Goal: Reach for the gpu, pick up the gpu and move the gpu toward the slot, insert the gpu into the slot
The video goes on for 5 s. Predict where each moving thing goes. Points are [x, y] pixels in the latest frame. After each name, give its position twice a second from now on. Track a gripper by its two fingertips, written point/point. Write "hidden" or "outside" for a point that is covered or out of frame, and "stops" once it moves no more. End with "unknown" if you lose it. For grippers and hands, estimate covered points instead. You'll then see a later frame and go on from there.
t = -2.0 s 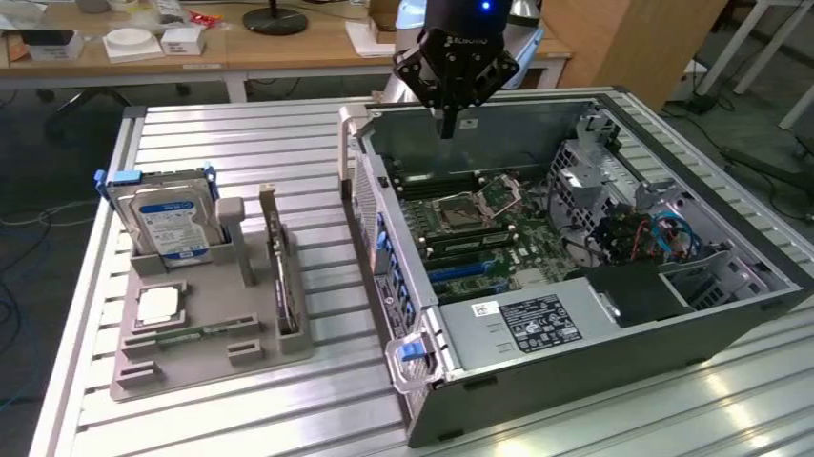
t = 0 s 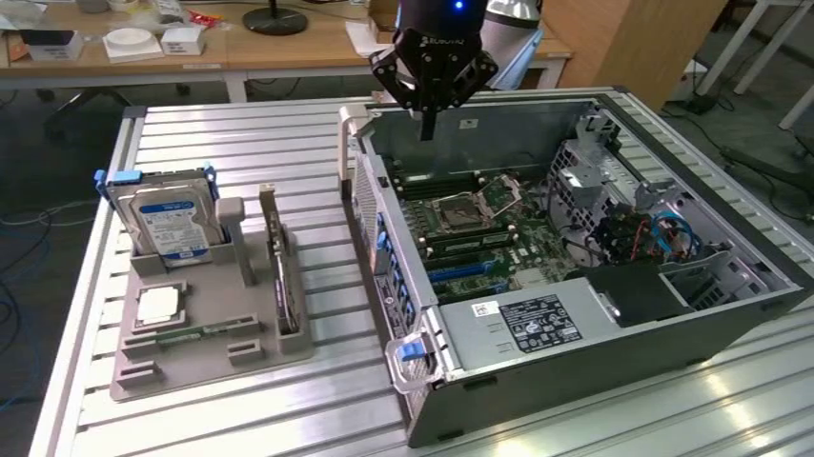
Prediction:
gripper: [423, 138]/[423, 138] [420, 138]/[419, 138] [417, 138]/[417, 138] [415, 138]/[415, 138] [412, 139]/[412, 139] [408, 139]/[408, 139] [402, 139]/[402, 140] [397, 140]/[397, 140] [392, 141]/[392, 141] [385, 141]/[385, 141] [379, 142]/[379, 142]

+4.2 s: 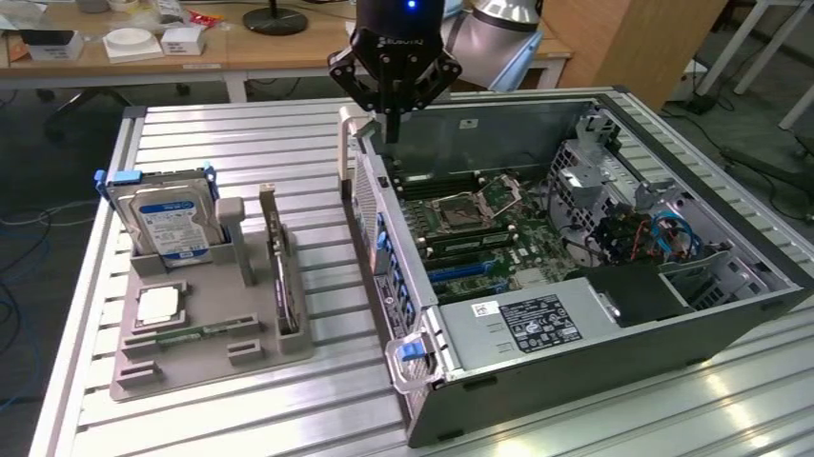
gripper: [389, 141]/[389, 141] [383, 141]/[383, 141] [377, 142]/[377, 142] [371, 143]/[371, 143] [364, 143]/[363, 143] [357, 144]/[357, 144] [350, 145]/[350, 145] [344, 145]/[344, 145] [338, 146]/[338, 146] [333, 147]/[333, 147] [326, 148]/[326, 148]

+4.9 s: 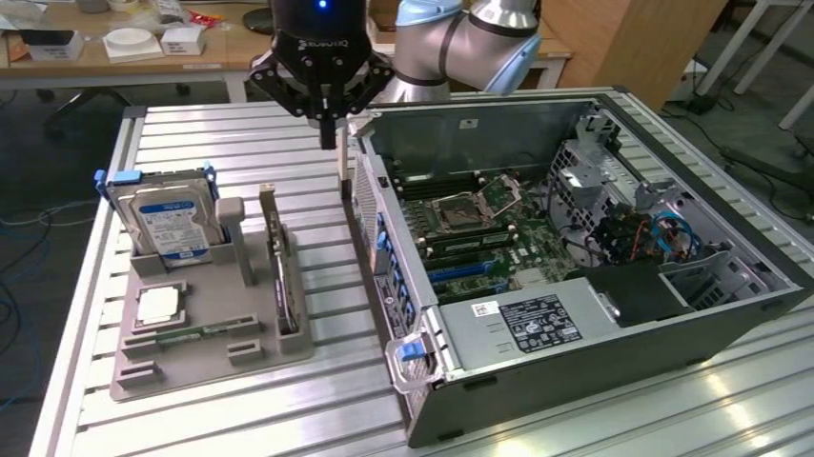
gripper: [328, 148]/[328, 148] [322, 149]/[322, 149] [316, 149]/[315, 149] [310, 150]/[310, 150] [305, 151]/[305, 151] [300, 152]/[300, 152] [295, 152]/[294, 152] [290, 153]/[290, 153] [285, 154]/[285, 154] [280, 155]/[279, 155] [274, 155]/[274, 155]

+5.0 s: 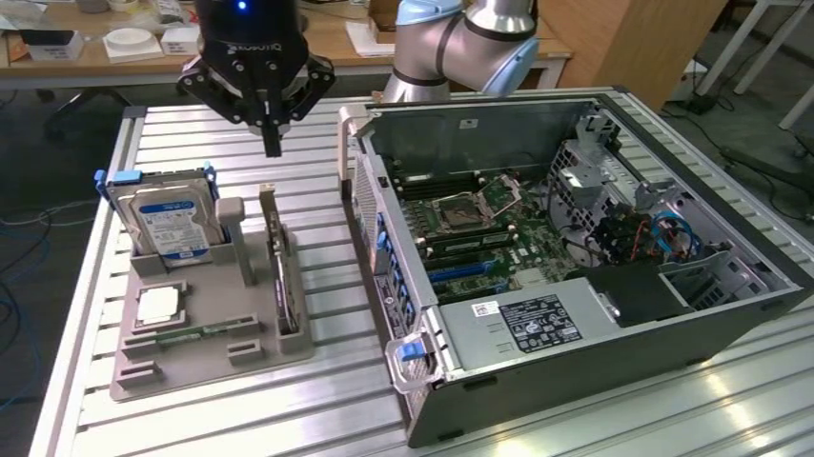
gripper: [274, 155]/[274, 155] [269, 156]/[269, 156] [264, 157]/[264, 157] [258, 158]/[258, 158] [253, 159]/[253, 159] [249, 160]/[249, 160] [249, 160]/[248, 160] [249, 160]/[248, 160] [252, 160]/[245, 160] [262, 159]/[235, 160] [265, 158]/[232, 160]

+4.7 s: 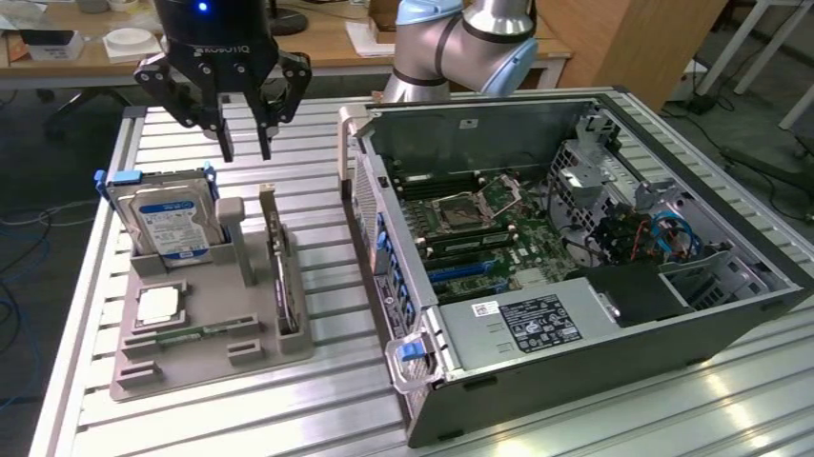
gripper: [265, 158]/[232, 160] [265, 158]/[232, 160] [265, 158]/[232, 160] [265, 158]/[232, 160] [258, 159]/[239, 160] [252, 160]/[245, 160] [249, 160]/[248, 160] [249, 160]/[248, 160] [249, 160]/[248, 160] [253, 159]/[245, 160] [262, 159]/[235, 161]

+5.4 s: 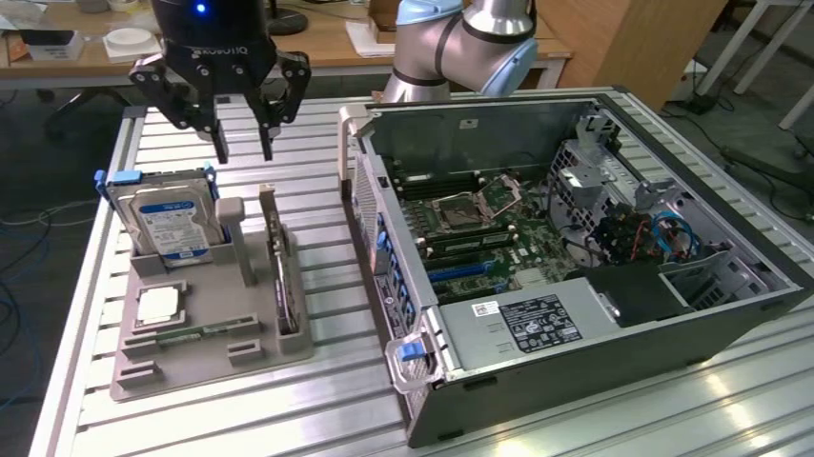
gripper: [266, 159]/[227, 162] [265, 160]/[226, 165] [265, 166]/[226, 171] [267, 176]/[228, 181] [268, 186]/[229, 191] [272, 192]/[233, 197] [279, 197]/[241, 203] [280, 204]/[243, 210] [282, 212]/[245, 218] [283, 220]/[246, 226] [284, 227]/[248, 233]

